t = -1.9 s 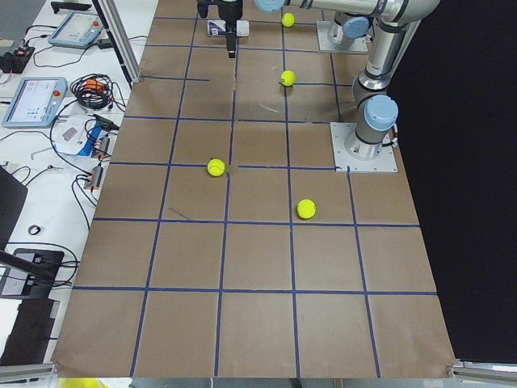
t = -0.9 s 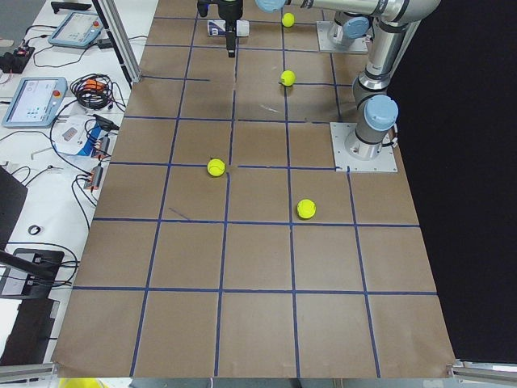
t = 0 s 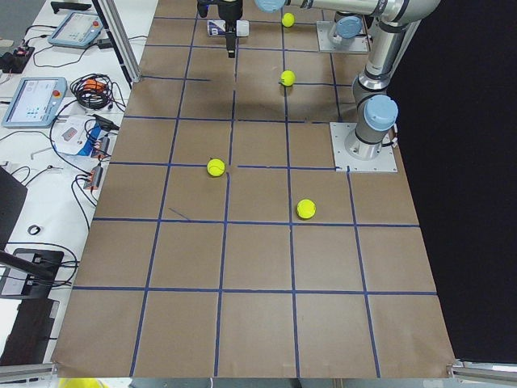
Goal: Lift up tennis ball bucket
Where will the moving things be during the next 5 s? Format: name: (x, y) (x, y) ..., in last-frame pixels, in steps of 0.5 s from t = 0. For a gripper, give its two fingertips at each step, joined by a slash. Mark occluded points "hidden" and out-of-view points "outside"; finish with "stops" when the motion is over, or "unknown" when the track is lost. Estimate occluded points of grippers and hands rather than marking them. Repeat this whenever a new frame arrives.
clear tennis ball can with white and blue label: (228, 28) (228, 28) (228, 28) (228, 28) (228, 28) (219, 31) (210, 34) (201, 49) (196, 69) (199, 75) (203, 75)
robot's right gripper: (234, 11)/(234, 0) (230, 22)/(228, 12) (228, 29)/(227, 19) (228, 33)/(227, 22) (227, 32)/(226, 24) (220, 28)/(218, 20) (211, 35)/(204, 27) (210, 55)/(198, 48) (206, 69)/(192, 64) (211, 74)/(196, 71) (213, 69)/(195, 65)

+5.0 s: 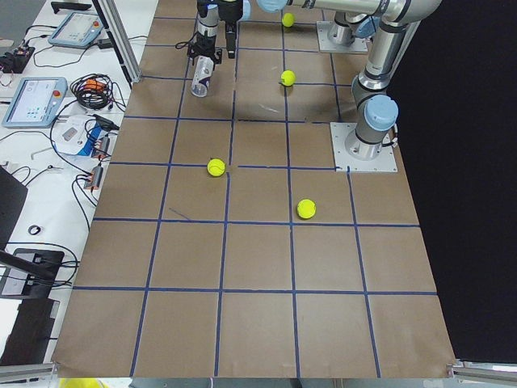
clear tennis ball can with white and blue label: (203, 75) (203, 75) (203, 75) (203, 75) (203, 75) (203, 75) (203, 75) (203, 75) (201, 65) (199, 54) (199, 60)
robot's left gripper: (232, 58)/(232, 41) (229, 60)/(230, 41) (218, 77)/(218, 56) (206, 87)/(206, 65) (207, 92)/(208, 71) (202, 91)/(203, 71) (202, 90)/(201, 71) (202, 86)/(200, 73) (201, 75)/(201, 71) (199, 46)/(199, 44) (200, 43)/(200, 42)
robot's right gripper: (213, 69)/(195, 65) (204, 49)/(187, 38) (211, 17)/(198, 6) (227, 4)/outside outside outside outside outside outside outside outside

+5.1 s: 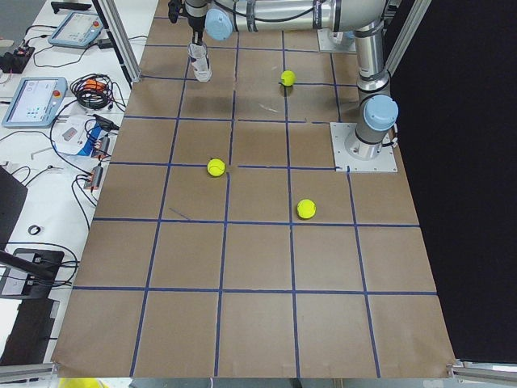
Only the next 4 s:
clear tennis ball can with white and blue label: (200, 62) (196, 68) (193, 73) (192, 77) (191, 81) stops
robot's left gripper: (200, 44)/(200, 43) (201, 46)/(201, 46) (195, 53)/(196, 52) (196, 55)/(198, 52) (195, 48)/(203, 37) (204, 37)/(210, 24) (222, 42)/(227, 26) (226, 48)/(230, 32) (227, 48)/(231, 32)

